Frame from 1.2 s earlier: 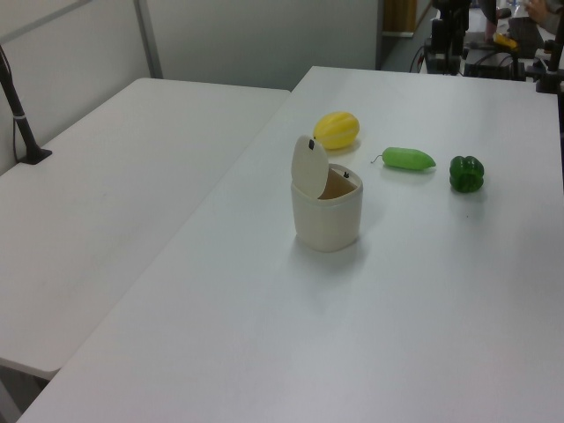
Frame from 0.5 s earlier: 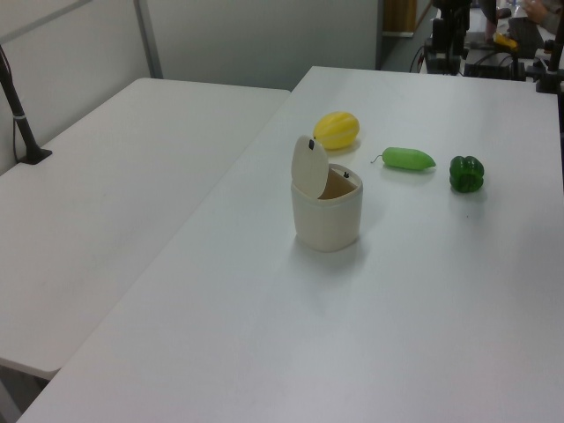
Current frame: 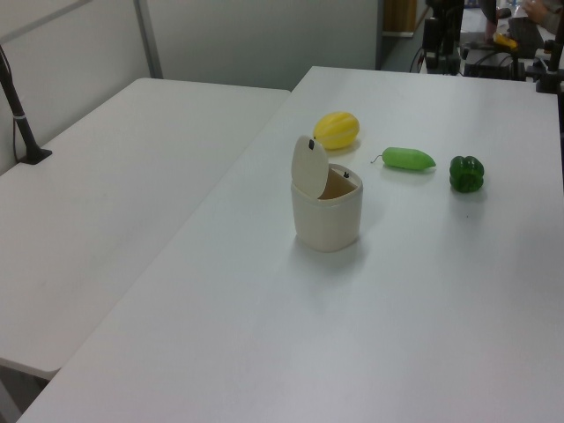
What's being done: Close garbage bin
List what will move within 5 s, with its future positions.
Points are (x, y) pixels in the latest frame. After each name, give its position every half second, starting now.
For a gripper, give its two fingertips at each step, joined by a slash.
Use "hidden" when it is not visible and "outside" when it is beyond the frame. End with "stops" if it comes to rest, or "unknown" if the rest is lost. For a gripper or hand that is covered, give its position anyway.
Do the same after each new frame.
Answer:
white garbage bin lid: (309, 167) (309, 167) (309, 167) (309, 167) (309, 167) (309, 167) (316, 168) (322, 174) (326, 180) stops
gripper: (447, 55)/(433, 69) (422, 78)/(418, 83) (364, 83)/(364, 84) (319, 82)/(319, 82) (301, 116)/(301, 116) (299, 132)/(299, 132) (314, 146)/(315, 147) (337, 154)/(337, 155) (346, 174)/(346, 174) (346, 176)/(346, 176) (343, 157)/(343, 158)

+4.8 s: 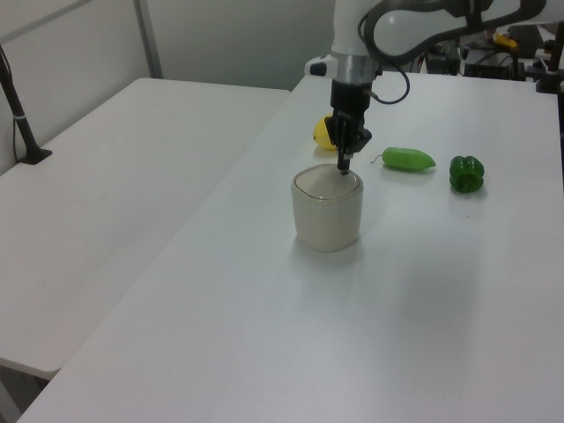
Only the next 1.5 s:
gripper: (344, 170)/(344, 171) (365, 119)/(367, 121) (418, 75)/(415, 84) (459, 50)/(443, 60)

